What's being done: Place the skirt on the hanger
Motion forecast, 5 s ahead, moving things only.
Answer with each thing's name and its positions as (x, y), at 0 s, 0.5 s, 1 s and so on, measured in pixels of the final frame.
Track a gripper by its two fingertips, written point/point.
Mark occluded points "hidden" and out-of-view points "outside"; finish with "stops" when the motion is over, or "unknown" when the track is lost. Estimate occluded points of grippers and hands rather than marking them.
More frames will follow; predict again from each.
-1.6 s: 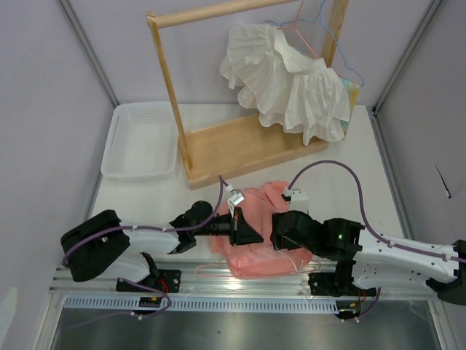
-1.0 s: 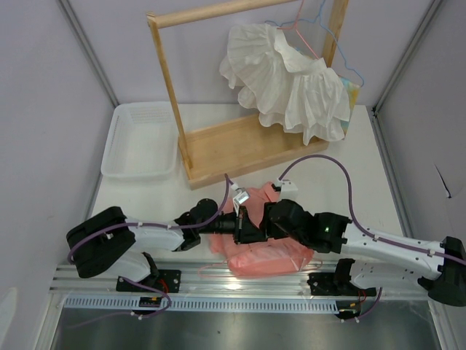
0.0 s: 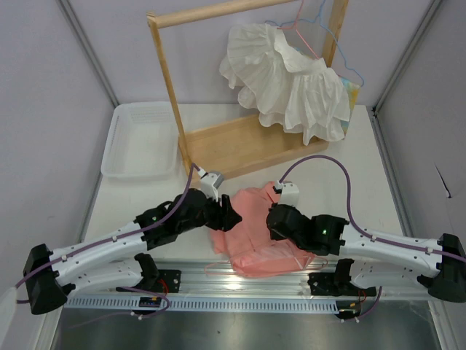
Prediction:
pink skirt: (262, 232) (264, 231) (265, 231) (263, 227) (263, 222) (265, 222) (266, 222) (266, 221) (264, 220) (259, 218) (259, 217)
pink wire hanger: (265, 256) (266, 256) (266, 255) (265, 251) (266, 245) (267, 246) (267, 247) (266, 247) (265, 244) (267, 238) (270, 233)
robot's left gripper: (229, 214)/(241, 218) (213, 242)/(230, 245) (222, 242)/(231, 242) (213, 210)/(213, 210) (209, 203)/(217, 202) (227, 222)/(235, 228) (236, 226)/(244, 236) (231, 226)/(237, 234) (220, 222)/(220, 222) (215, 227)/(215, 227) (213, 225)/(213, 225)
robot's right gripper: (269, 224)/(269, 224) (270, 224)/(270, 224) (271, 225)/(271, 224) (270, 219)/(270, 219) (272, 216)/(272, 215) (271, 217)/(271, 217) (270, 218)/(271, 218) (271, 218)/(271, 218) (273, 215)/(273, 215) (279, 208)/(280, 208) (289, 198)/(289, 198)

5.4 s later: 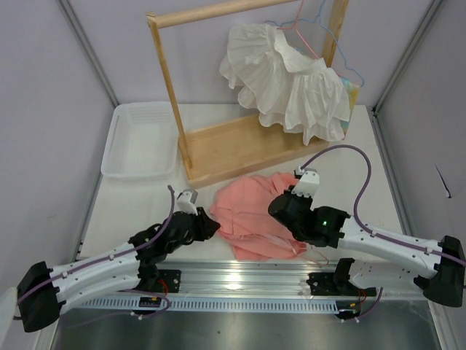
pink wire hanger: (271, 232) (274, 228) (274, 225) (272, 219) (271, 214) (269, 214) (269, 213) (268, 212) (263, 213) stops
robot's left gripper: (214, 223)/(219, 223) (220, 218)/(225, 220) (231, 241)/(236, 244) (224, 235)/(229, 238) (229, 234)/(238, 239) (221, 235)/(235, 246) (217, 228)/(223, 232) (216, 220)/(216, 220) (224, 225)/(224, 225) (228, 217)/(228, 217) (234, 218)/(234, 218)
robot's right gripper: (287, 201)/(287, 201) (287, 201)/(287, 201) (286, 199)/(286, 199) (291, 191)/(291, 191) (294, 188)/(294, 188) (293, 187)/(293, 187) (294, 185)/(294, 185) (293, 186)/(293, 186) (284, 189)/(284, 189) stops

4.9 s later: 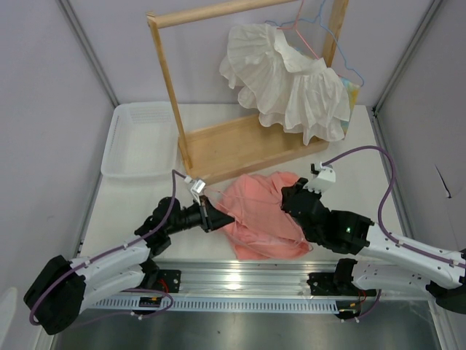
pink wire hanger: (262, 213) (266, 209) (269, 203) (269, 201) stops
robot's left gripper: (234, 218)/(234, 218) (230, 221)/(232, 222) (229, 211)/(238, 216) (235, 214)/(244, 223) (241, 236)/(245, 242) (240, 223)/(248, 230) (240, 208)/(249, 215) (239, 204)/(248, 210) (243, 203)/(244, 204) (250, 199)/(250, 199) (250, 212)/(250, 212)
robot's right gripper: (284, 188)/(284, 188) (287, 183)/(287, 183) (296, 178)/(296, 178) stops

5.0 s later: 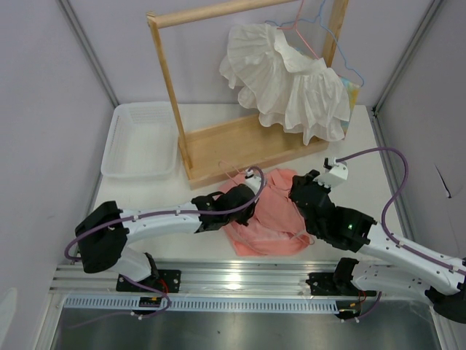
pink skirt: (265, 213) (265, 212) (264, 211) (264, 210) (264, 209) (262, 209) (259, 208) (258, 207) (256, 206) stops
pink wire hanger: (270, 199) (270, 199) (270, 198) (269, 195) (267, 190) (267, 198) (268, 209) (269, 213) (268, 216) (266, 217) (265, 220)
robot's left gripper: (250, 211)/(250, 211) (241, 208)/(246, 211) (242, 204)/(247, 207) (246, 202)/(246, 202) (248, 200)/(248, 200) (251, 205)/(251, 205) (231, 205)/(231, 205) (224, 196)/(224, 196) (219, 192)/(219, 192) (217, 192)/(217, 192) (213, 195)/(213, 195)
robot's right gripper: (296, 177)/(296, 177) (296, 176)/(296, 176) (296, 176)/(296, 176) (296, 175)/(296, 175) (297, 171)/(297, 171) (297, 175)/(297, 175) (288, 183)/(288, 183) (294, 187)/(294, 187) (289, 191)/(290, 191) (286, 193)/(286, 193) (278, 199)/(278, 199)

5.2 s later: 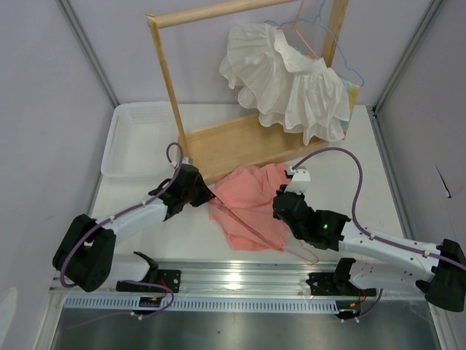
robot's left gripper: (213, 195)/(213, 195) (212, 196)/(212, 196) (212, 196)/(212, 196) (213, 196)/(213, 196) (213, 196)/(213, 196) (213, 196)/(213, 196) (214, 196)/(214, 196) (217, 195)/(217, 195) (224, 198)/(224, 198) (220, 197)/(220, 197) (217, 193)/(217, 193)
robot's right gripper: (276, 199)/(276, 199) (267, 212)/(272, 211) (264, 215)/(278, 211) (261, 201)/(273, 199) (262, 205)/(274, 204) (262, 204)/(274, 203) (262, 206)/(270, 206) (271, 204)/(271, 204) (278, 204)/(278, 204) stops

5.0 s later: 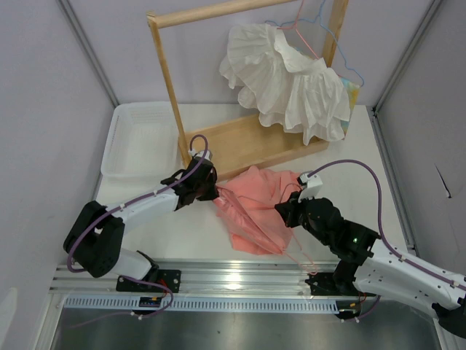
pink skirt: (258, 209) (258, 209) (259, 209) (260, 208) (262, 208) (264, 208) stops
robot's left gripper: (217, 193)/(217, 193) (216, 193)/(216, 193) (218, 193)/(218, 193) (225, 191)/(225, 191) (226, 189)/(226, 189) (228, 187)/(228, 187) (222, 187)/(229, 186) (231, 195)/(236, 196) (240, 188)/(243, 189) (225, 204)/(227, 205) (228, 201)/(233, 203)

